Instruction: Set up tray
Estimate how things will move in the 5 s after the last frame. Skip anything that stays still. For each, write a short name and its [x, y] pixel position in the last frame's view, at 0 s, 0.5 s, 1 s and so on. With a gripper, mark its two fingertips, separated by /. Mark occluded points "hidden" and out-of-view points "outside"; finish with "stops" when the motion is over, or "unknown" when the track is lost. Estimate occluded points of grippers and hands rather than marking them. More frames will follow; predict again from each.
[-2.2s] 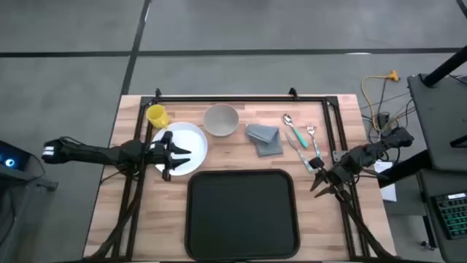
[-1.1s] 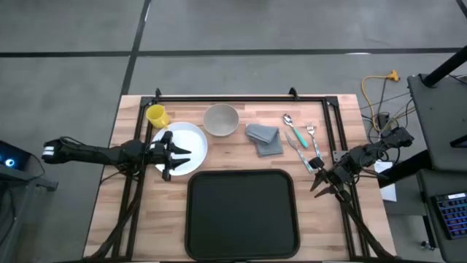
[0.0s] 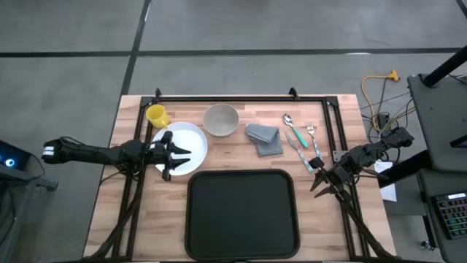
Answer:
robot's left gripper: [191, 153]/[191, 158] [191, 153]/[191, 158] [191, 153]/[191, 158] [191, 153]/[191, 158] [191, 153]/[191, 158] [191, 153]/[191, 159] [190, 149]/[190, 154] [196, 136]/[196, 142] [211, 91]/[215, 95] [200, 88]/[206, 88] [189, 110]/[194, 108]

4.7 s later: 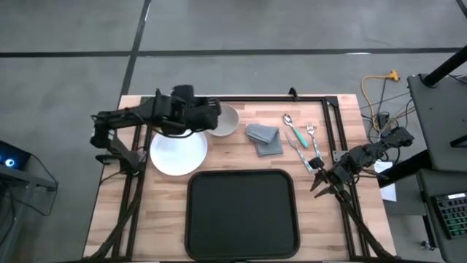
robot's left gripper: [197, 99]/[203, 98] [186, 111]/[191, 109] [175, 113]/[180, 111] [158, 116]/[163, 113] [155, 108]/[159, 105] [155, 110]/[162, 104] [156, 113]/[168, 103] [157, 113]/[169, 103] [160, 114]/[170, 105] [163, 111]/[167, 108] [166, 111]/[166, 111]

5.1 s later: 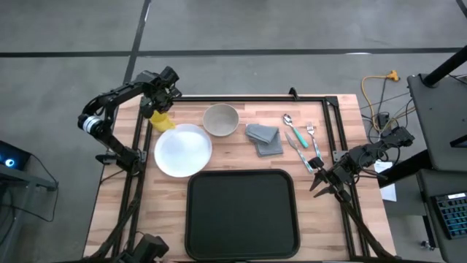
yellow mug: [161, 119] [161, 116] [161, 115] [171, 119] [181, 131] [184, 140] [187, 152] [190, 164] [194, 171] [196, 177] [198, 182]
robot's left gripper: [166, 111]/[166, 111] [165, 106]/[165, 106] [166, 105]/[166, 105] [178, 110]/[178, 110] [188, 122]/[188, 122] [193, 132]/[193, 132] [197, 144]/[197, 144] [199, 156]/[199, 156] [204, 166]/[204, 166] [205, 169]/[205, 169] [208, 175]/[208, 175]

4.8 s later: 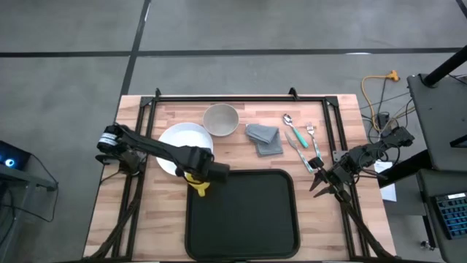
robot's left gripper: [207, 174]/[208, 174] [208, 176]/[208, 176] [209, 178]/[209, 179] [207, 178]/[212, 179] [206, 175]/[213, 176] [200, 165]/[208, 165] [196, 160]/[203, 158] [195, 157]/[201, 152] [191, 162]/[196, 156] [184, 171]/[188, 165] [183, 172]/[186, 165]

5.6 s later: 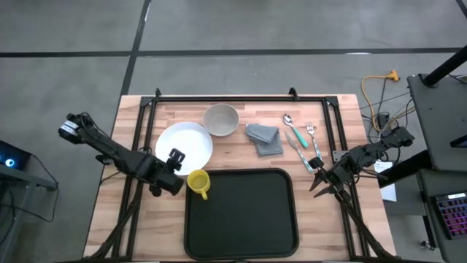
white plate: [184, 148] [184, 148] [184, 148] [184, 148] [184, 148] [185, 149] [186, 149] [184, 146] [181, 144] [183, 137] [201, 138]
robot's left gripper: [178, 174]/[181, 169] [177, 178]/[179, 173] [175, 179]/[178, 175] [178, 177]/[180, 172] [179, 177]/[181, 172] [180, 176]/[180, 175] [178, 173]/[178, 173] [166, 167]/[166, 167] [165, 164]/[165, 164] [166, 157]/[166, 157] [180, 158]/[180, 158]

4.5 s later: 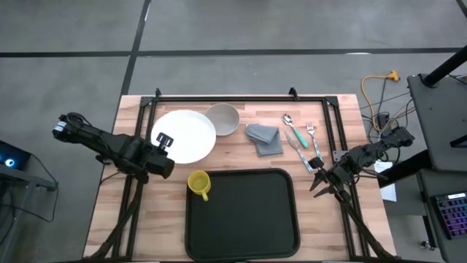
white plate: [183, 137] [201, 138] [224, 150] [230, 174] [232, 192] [230, 207] [231, 218] [231, 223] [227, 226] [222, 226] [218, 226]
robot's left gripper: [166, 157]/[166, 157] [180, 158]/[180, 158] [197, 165]/[197, 165] [197, 182]/[197, 182] [202, 202]/[202, 202] [198, 216]/[198, 216] [200, 226]/[200, 226] [201, 234]/[201, 234] [197, 233]/[197, 233] [190, 232]/[190, 232] [187, 234]/[187, 234]

